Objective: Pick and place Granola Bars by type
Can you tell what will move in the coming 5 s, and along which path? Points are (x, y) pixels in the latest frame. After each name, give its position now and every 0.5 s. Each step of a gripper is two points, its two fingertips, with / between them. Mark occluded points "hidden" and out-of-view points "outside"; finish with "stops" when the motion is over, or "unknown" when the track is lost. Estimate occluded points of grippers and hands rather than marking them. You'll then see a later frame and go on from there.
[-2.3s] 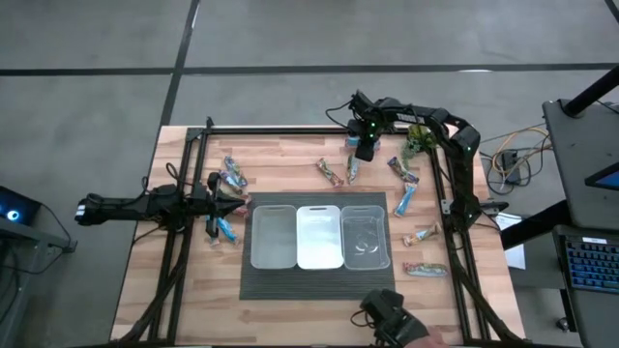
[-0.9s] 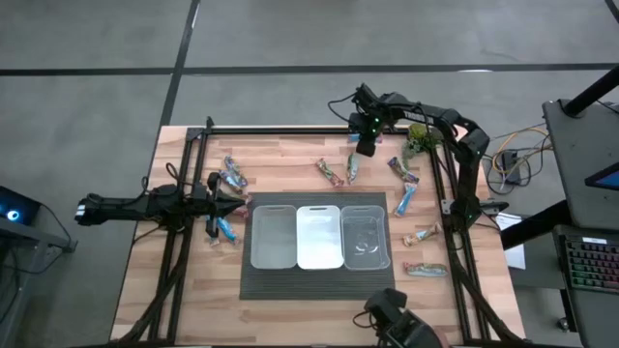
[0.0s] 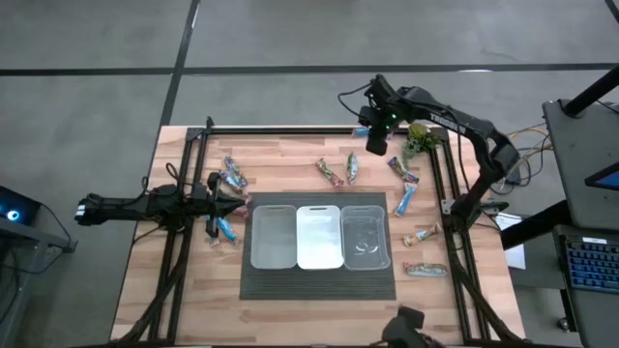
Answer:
blue granola bar: (373, 132) (372, 140) (370, 150) (370, 169) (371, 175) (355, 180) (329, 188) (303, 199) (286, 204) (274, 208) (267, 211)
robot's right gripper: (368, 137)/(369, 135) (369, 143)/(369, 140) (367, 154)/(368, 152) (365, 174)/(366, 172) (368, 182)/(368, 179) (357, 186)/(357, 183) (329, 196)/(329, 193) (304, 204)/(304, 201) (287, 209)/(287, 206) (275, 214)/(275, 211) (268, 216)/(268, 213)

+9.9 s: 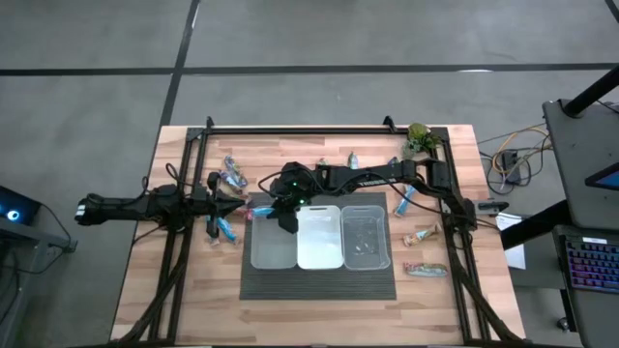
blue granola bar: (265, 212) (265, 212) (265, 212) (265, 212) (267, 213) (269, 214) (271, 218) (273, 222) stops

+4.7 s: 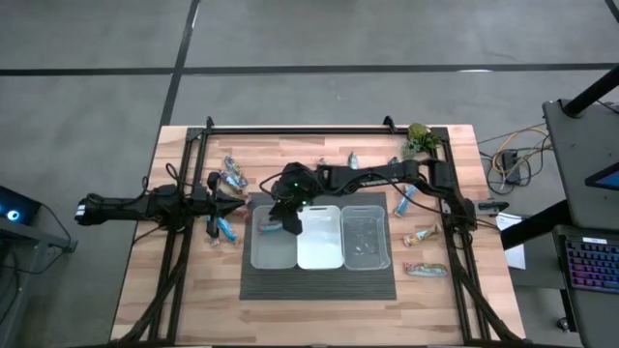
robot's right gripper: (269, 219)/(269, 215) (269, 210)/(269, 209) (273, 182)/(273, 181) (287, 170)/(287, 169) (307, 156)/(307, 155) (321, 151)/(321, 150) (328, 156)/(329, 155) (327, 160)/(328, 159) (326, 159)/(326, 158) (329, 166)/(329, 165) (328, 173)/(329, 172)

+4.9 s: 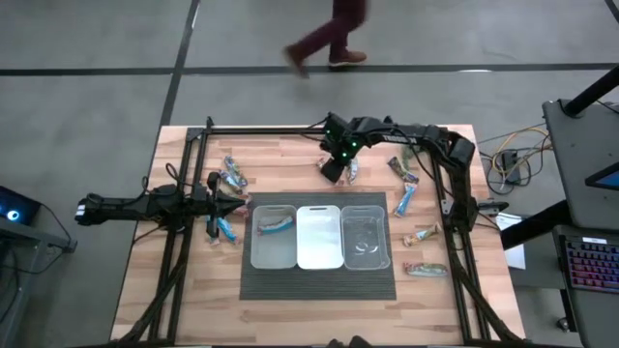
robot's right gripper: (328, 172)/(329, 172) (329, 171)/(331, 168) (327, 175)/(331, 168) (326, 176)/(331, 168) (326, 176)/(332, 169) (328, 178)/(334, 171) (331, 182)/(337, 175) stops

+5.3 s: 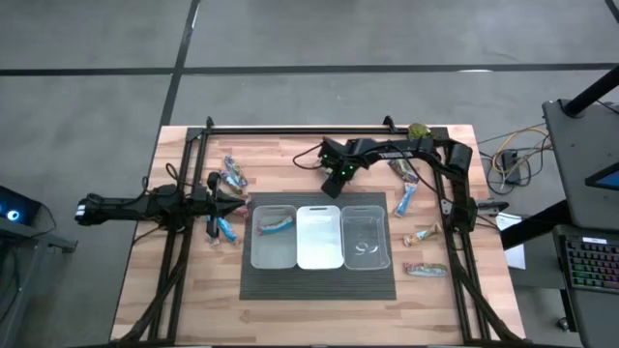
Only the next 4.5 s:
green and pink granola bar: (330, 171) (323, 164) (316, 157) (300, 165) (288, 182) (281, 201) (276, 212) (276, 218) (275, 224) (275, 228)
robot's right gripper: (333, 182)/(335, 179) (328, 178)/(330, 175) (322, 169)/(324, 167) (307, 173)/(308, 170) (297, 191)/(297, 188) (294, 214)/(294, 211) (288, 220)/(288, 217) (283, 222)/(283, 219) (283, 229)/(284, 226) (283, 234)/(283, 231)

